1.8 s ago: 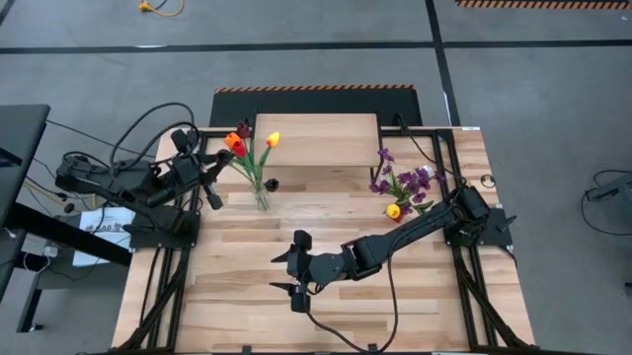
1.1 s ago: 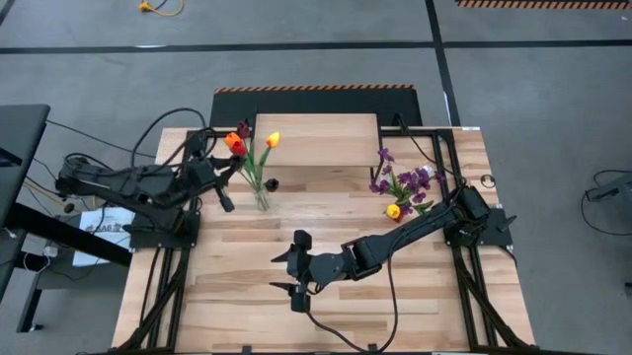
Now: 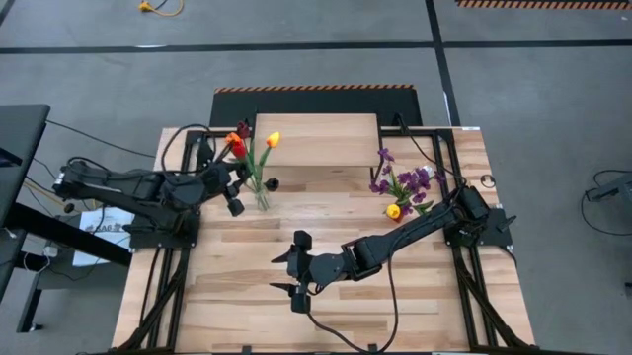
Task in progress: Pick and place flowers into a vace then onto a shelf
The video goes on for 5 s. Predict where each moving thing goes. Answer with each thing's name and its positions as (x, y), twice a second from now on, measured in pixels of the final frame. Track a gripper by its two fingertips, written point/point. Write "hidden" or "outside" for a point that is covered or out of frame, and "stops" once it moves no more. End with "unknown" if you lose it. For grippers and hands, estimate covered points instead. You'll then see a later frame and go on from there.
robot's left gripper: (248, 162)/(253, 170) (258, 171)/(263, 179) (260, 173)/(264, 181) (254, 180)/(256, 189) (240, 184)/(243, 193) (227, 201)/(226, 210) (223, 200)/(220, 211) (228, 236)/(222, 247) (217, 248)/(210, 259) (220, 259)/(213, 269) (219, 262)/(212, 272)
robot's right gripper: (270, 284)/(272, 263) (270, 284)/(272, 263) (271, 284)/(272, 263) (271, 284)/(273, 263) (271, 284)/(273, 263) (271, 284)/(273, 263) (276, 284)/(278, 264) (282, 312)/(280, 288) outside/(335, 336) outside/(405, 342) outside

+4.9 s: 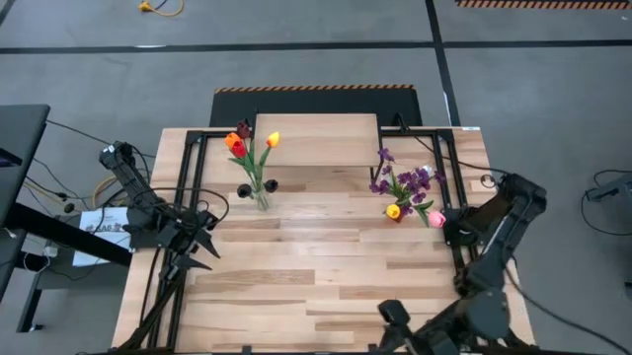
robot's left gripper: (219, 259)/(212, 269) (238, 227)/(237, 238) (239, 234)/(237, 244) (239, 238)/(236, 248) (238, 241)/(236, 251) (239, 243)/(236, 253) (239, 243)/(236, 254) (239, 245)/(235, 256) (237, 243)/(234, 254) stops
robot's right gripper: outside outside/(323, 325) (310, 320)/(308, 289) (382, 253)/(398, 229) (399, 286)/(411, 261) (387, 307)/(393, 283) (346, 310)/(350, 290) (363, 328)/(357, 308) (401, 287)/(401, 270) (409, 241)/(417, 229) (404, 230)/(413, 220)

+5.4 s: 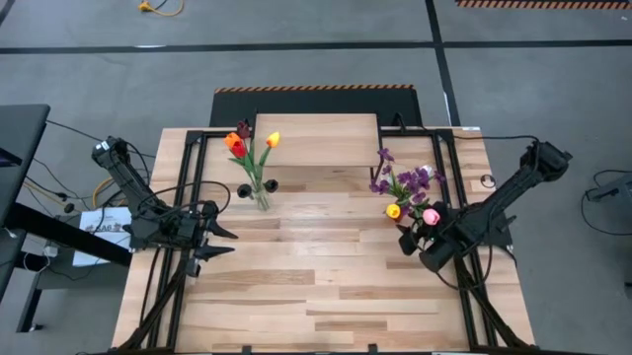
red vase with mixed flowers: (404, 193) (404, 193) (404, 193) (404, 193) (402, 191) (400, 188) (399, 186) (398, 185) (393, 183) (386, 181) (378, 169)
robot's right gripper: (397, 225)/(408, 215) (396, 217)/(407, 207) (396, 214)/(408, 204) (395, 208)/(407, 198) (393, 205)/(405, 196) (393, 201)/(405, 192) (394, 201)/(404, 194) (394, 200)/(402, 195) (389, 202)/(395, 197) (380, 200)/(386, 195) (371, 190)/(376, 183)

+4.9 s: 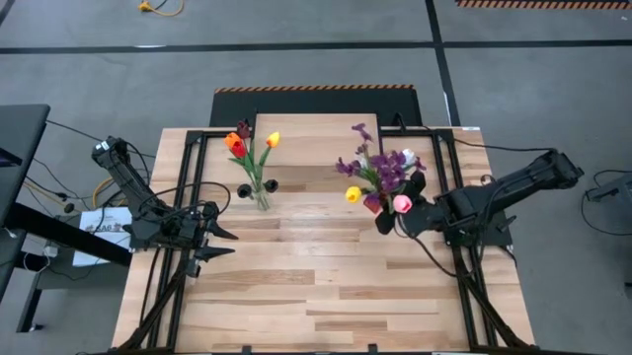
red vase with mixed flowers: (380, 176) (368, 145) (356, 115) (349, 96) (349, 95) (348, 99) (349, 101) stops
robot's right gripper: (373, 193)/(379, 187) (362, 166)/(368, 159) (351, 138)/(357, 132) (350, 121)/(356, 116) (350, 124)/(356, 119) (347, 131)/(355, 122) (349, 134)/(360, 123) (357, 139)/(367, 127) (363, 151)/(373, 139) (365, 162)/(373, 148) (377, 188)/(381, 170)

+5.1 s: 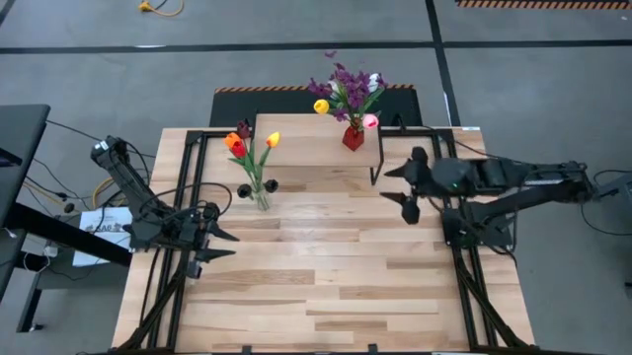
robot's left gripper: (239, 241)/(236, 252) (247, 236)/(246, 246) (245, 220)/(248, 226) (250, 211)/(254, 216) (250, 205)/(258, 213) (248, 197)/(259, 207) (247, 193)/(259, 203) (250, 200)/(260, 211) (239, 195)/(250, 206) (237, 198)/(246, 210) (244, 192)/(253, 204)
robot's right gripper: (379, 192)/(383, 174) (380, 210)/(384, 192) (384, 223)/(388, 205) (388, 230)/(390, 211) (385, 235)/(387, 216) (382, 237)/(385, 219) (382, 237)/(385, 219) (382, 237)/(385, 219) (382, 237)/(385, 219) (381, 233)/(385, 215) (381, 232)/(385, 213)

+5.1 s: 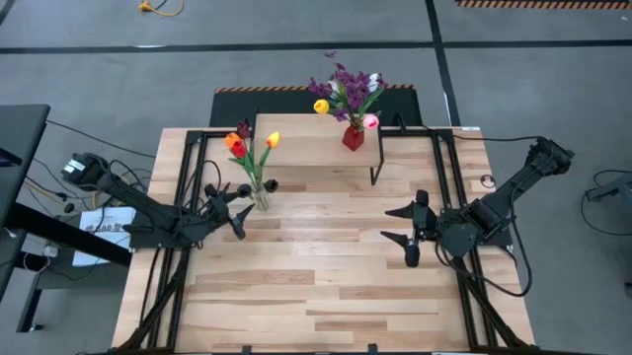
black tulip: (253, 196) (254, 196) (254, 196) (254, 196) (255, 196) (256, 197) (254, 194) (253, 191) (253, 174) (254, 154) (255, 135)
clear glass vase with tulips: (255, 171) (255, 171) (255, 171) (255, 171) (256, 171) (257, 170) (256, 168) (255, 165) (254, 148) (252, 130) (251, 113)
robot's left gripper: (246, 192)/(255, 203) (252, 188)/(260, 200) (254, 185)/(262, 197) (257, 184)/(264, 197) (259, 182)/(264, 195) (260, 183)/(264, 193) (261, 183)/(265, 193) (265, 179)/(269, 189) (268, 168)/(273, 179) (262, 142)/(270, 154) (261, 123)/(269, 134)

